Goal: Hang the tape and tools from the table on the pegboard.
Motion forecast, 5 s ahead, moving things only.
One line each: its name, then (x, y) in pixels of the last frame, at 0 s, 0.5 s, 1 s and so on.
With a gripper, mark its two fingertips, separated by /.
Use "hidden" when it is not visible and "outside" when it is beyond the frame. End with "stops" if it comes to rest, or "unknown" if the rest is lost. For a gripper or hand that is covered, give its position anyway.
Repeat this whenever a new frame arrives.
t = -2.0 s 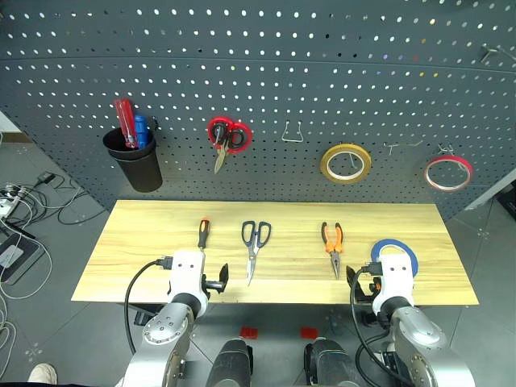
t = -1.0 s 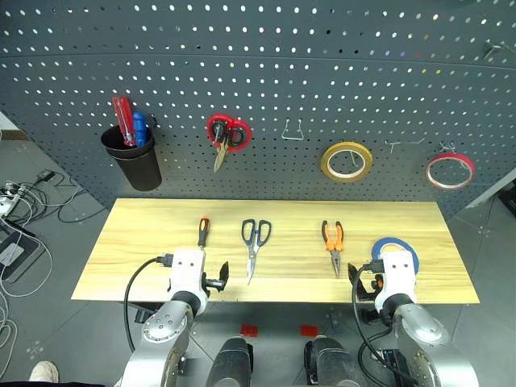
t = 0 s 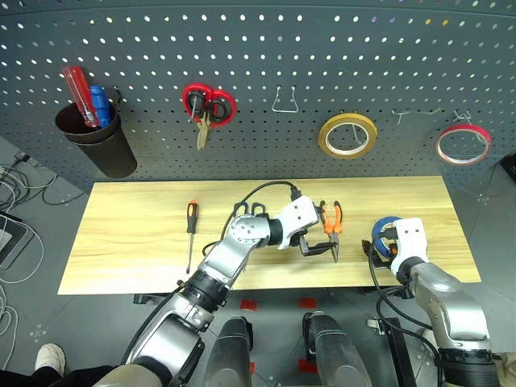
blue tape roll: (395, 237) (396, 232) (397, 229) (404, 220) (430, 188) (428, 144) (412, 139) (400, 149) (387, 158) (391, 163) (397, 144)
orange-handled pliers: (332, 227) (332, 223) (332, 220) (332, 219) (331, 227) (330, 238) (329, 240) (329, 241) (329, 242) (330, 242) (331, 230)
blue-handled scissors: (248, 229) (246, 224) (243, 222) (244, 222) (248, 231) (251, 241) (251, 244) (251, 245) (251, 246) (251, 245) (249, 234)
black and orange screwdriver: (191, 231) (188, 228) (185, 226) (185, 226) (191, 233) (195, 243) (196, 245) (197, 247) (197, 248) (198, 246) (193, 235)
yellow tape roll: (347, 135) (348, 129) (348, 124) (349, 124) (345, 138) (341, 151) (339, 156) (338, 157) (337, 157) (339, 157) (343, 140)
left gripper: (324, 210)/(337, 244) (332, 207)/(343, 241) (336, 204)/(346, 237) (338, 197)/(349, 231) (331, 175)/(352, 208) (336, 162)/(358, 193) (338, 163)/(360, 193) (337, 165)/(359, 196) (335, 169)/(358, 201) (315, 205)/(336, 235) (291, 231)/(310, 260)
right gripper: (363, 240)/(398, 238) (368, 233)/(393, 232) (374, 231)/(389, 230) (381, 223)/(390, 222) (395, 191)/(406, 189) (387, 154)/(401, 148) (377, 149)/(391, 145) (370, 161)/(391, 156) (360, 180)/(398, 172) (347, 211)/(382, 202) (332, 235)/(363, 227)

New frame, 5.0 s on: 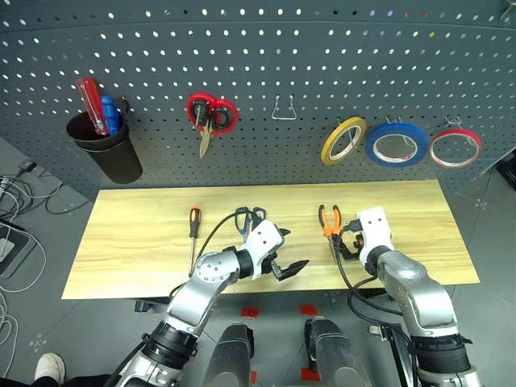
blue tape roll: (397, 144) (399, 138) (399, 131) (405, 132) (407, 132) (404, 132) (401, 132) (399, 152) (397, 172) (397, 169) (406, 157)
orange-handled pliers: (331, 230) (332, 223) (331, 221) (332, 221) (332, 220) (335, 219) (339, 210) (319, 145) (306, 70) (306, 64) (304, 74)
blue-handled scissors: (249, 234) (248, 227) (246, 225) (246, 225) (246, 225) (245, 225) (244, 224) (251, 236) (257, 247) (257, 245) (256, 235)
black and orange screwdriver: (193, 235) (190, 230) (188, 228) (188, 228) (187, 228) (186, 228) (185, 227) (193, 237) (203, 247) (203, 245) (199, 234)
yellow tape roll: (343, 140) (346, 131) (344, 127) (345, 127) (345, 127) (345, 127) (347, 126) (347, 145) (348, 164) (348, 162) (353, 148)
left gripper: (291, 231)/(310, 260) (273, 236)/(292, 264) (272, 236)/(291, 264) (272, 235)/(291, 263) (271, 232)/(291, 259) (272, 230)/(293, 256) (271, 223)/(293, 251) (247, 183)/(279, 206) (237, 148)/(277, 165) (245, 136)/(286, 153) (247, 145)/(288, 160)
right gripper: (332, 235)/(363, 227) (319, 229)/(350, 225) (324, 229)/(345, 227) (327, 227)/(341, 225) (329, 225)/(339, 223) (331, 223)/(341, 220) (335, 220)/(346, 216) (309, 154)/(330, 147) (290, 83)/(319, 77) (290, 74)/(318, 67) (287, 85)/(315, 77)

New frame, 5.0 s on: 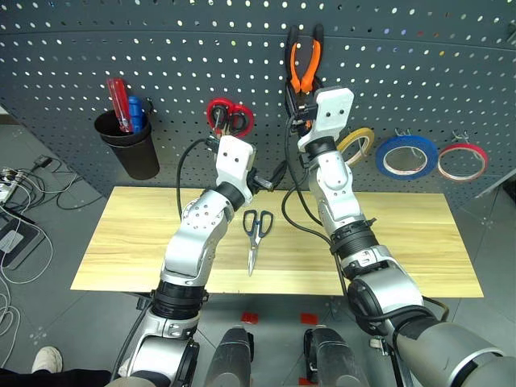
blue tape roll: (406, 157) (406, 156) (404, 156) (407, 154) (409, 147) (414, 137) (414, 133) (412, 132) (413, 139) (406, 156) (402, 162)
orange-handled pliers: (304, 74) (302, 98) (307, 104) (306, 105) (306, 95) (306, 82) (305, 76) (305, 76) (306, 84) (308, 107) (307, 114)
blue-handled scissors: (256, 235) (257, 234) (257, 235) (255, 234) (253, 230) (252, 223) (252, 218) (250, 212) (246, 205) (238, 167) (225, 144)
black and orange screwdriver: (199, 234) (200, 232) (199, 233) (199, 234) (197, 230) (193, 224) (192, 221) (191, 221) (193, 224) (201, 234) (202, 237)
yellow tape roll: (353, 148) (356, 147) (357, 147) (353, 146) (353, 139) (356, 128) (357, 123) (357, 123) (357, 130) (354, 148) (352, 153)
left gripper: (247, 145)/(288, 160) (245, 146)/(286, 161) (248, 143)/(289, 157) (237, 174)/(280, 183) (226, 215)/(269, 220) (224, 235)/(267, 239) (231, 228)/(263, 231) (240, 222)/(249, 224) (235, 211)/(240, 215) (223, 179)/(230, 182) (211, 162)/(219, 164)
right gripper: (287, 85)/(315, 77) (278, 85)/(321, 79) (289, 111)/(331, 98) (291, 167)/(322, 149) (282, 234)/(302, 205) (276, 254)/(291, 219) (282, 255)/(297, 222) (283, 246)/(299, 214) (290, 221)/(312, 192) (298, 202)/(324, 174) (301, 198)/(328, 171)

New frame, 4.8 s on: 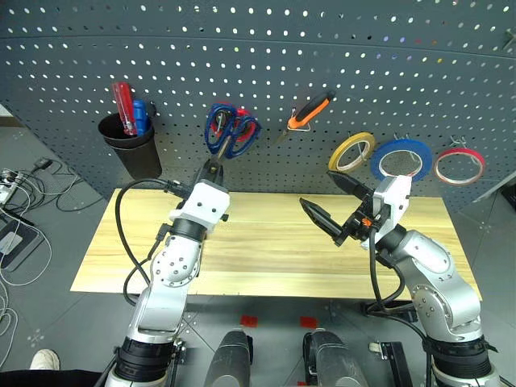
blue tape roll: (401, 161) (403, 162) (402, 162) (399, 161) (403, 157) (413, 146) (422, 135) (425, 133) (422, 135) (416, 146) (415, 155)
orange-handled pliers: (307, 114) (307, 114) (307, 114) (306, 114) (308, 108) (310, 93) (313, 77) (312, 73) (312, 77) (313, 90) (318, 99)
blue-handled scissors: (227, 142) (222, 148) (224, 154) (228, 147) (227, 136) (222, 124) (217, 111) (214, 106) (216, 108) (223, 117) (232, 124)
black and orange screwdriver: (202, 237) (202, 237) (202, 238) (202, 238) (200, 235) (198, 227) (195, 219) (195, 221) (195, 212) (184, 166) (140, 80)
yellow tape roll: (352, 153) (352, 154) (351, 154) (351, 154) (353, 149) (359, 137) (364, 125) (364, 122) (363, 125) (360, 136) (362, 145)
left gripper: (212, 158)/(220, 160) (209, 167)/(217, 170) (207, 176)/(223, 178) (192, 189)/(229, 193) (175, 207)/(219, 211) (175, 209)/(211, 212) (176, 211)/(203, 213) (186, 212)/(200, 215) (192, 202)/(201, 205) (179, 159)/(190, 162) (134, 74)/(146, 75)
right gripper: (300, 198)/(327, 171) (302, 197)/(329, 170) (303, 195)/(330, 170) (303, 199)/(330, 174) (297, 210)/(322, 181) (285, 213)/(308, 184) (272, 217)/(294, 186) (271, 218)/(292, 188) (275, 215)/(296, 184) (280, 191)/(307, 160) (268, 146)/(303, 120)

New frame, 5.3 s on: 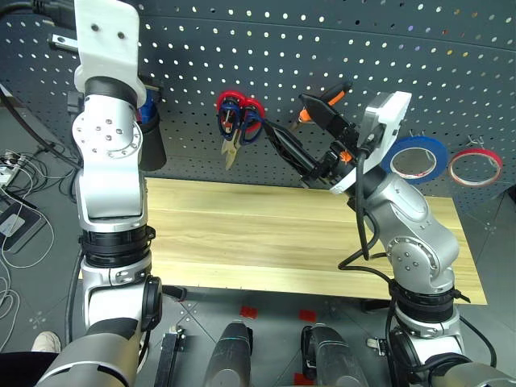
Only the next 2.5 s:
blue tape roll: (414, 160) (415, 159) (411, 158) (413, 159) (410, 160) (402, 168)
orange-handled pliers: (321, 105) (317, 105) (314, 104) (317, 105) (315, 109) (310, 121)
blue-handled scissors: (237, 129) (236, 130) (233, 131) (237, 130) (235, 132) (236, 143)
black and orange screwdriver: (114, 29) (108, 62) (110, 100) (115, 105) (117, 109) (127, 119)
yellow tape roll: (363, 150) (361, 149) (360, 149) (362, 150) (360, 151) (355, 160)
left gripper: (106, 23)/(119, 23) (99, 50)/(113, 51) (95, 84)/(120, 84) (96, 98)/(165, 99) (159, 151)/(225, 157) (196, 220)/(246, 224)
right gripper: (261, 119)/(300, 95) (258, 123)/(296, 100) (261, 129)/(297, 106) (275, 144)/(310, 122) (312, 183)/(347, 165) (345, 226)/(388, 219)

